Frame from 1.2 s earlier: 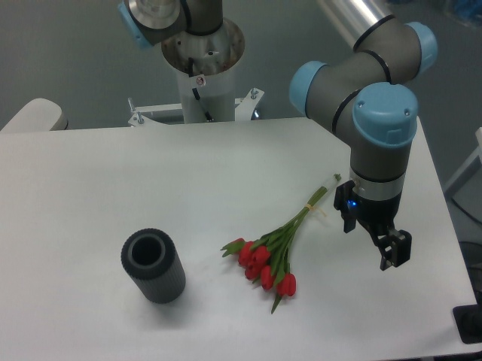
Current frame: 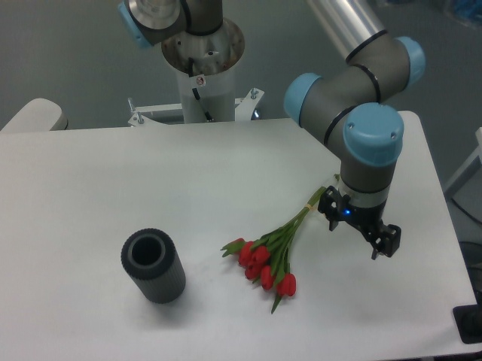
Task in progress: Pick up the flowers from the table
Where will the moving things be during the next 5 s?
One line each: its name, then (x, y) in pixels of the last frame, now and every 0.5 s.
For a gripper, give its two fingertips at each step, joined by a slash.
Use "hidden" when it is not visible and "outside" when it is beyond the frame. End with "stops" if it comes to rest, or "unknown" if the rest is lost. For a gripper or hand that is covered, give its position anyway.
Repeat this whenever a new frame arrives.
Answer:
red tulip bouquet: (276, 247) (276, 247) (276, 247) (276, 247) (276, 247) (276, 246) (275, 245) (277, 253) (274, 276) (271, 291) (273, 292)
gripper: (376, 254)/(337, 227) (342, 247)/(303, 227) (314, 236)/(279, 215) (300, 239)/(267, 217) (298, 244)/(265, 223) (295, 244)/(263, 224) (285, 241)/(276, 235) (288, 243)/(282, 239) (289, 277)/(282, 273) (286, 294)/(278, 289) (291, 287)/(281, 282)

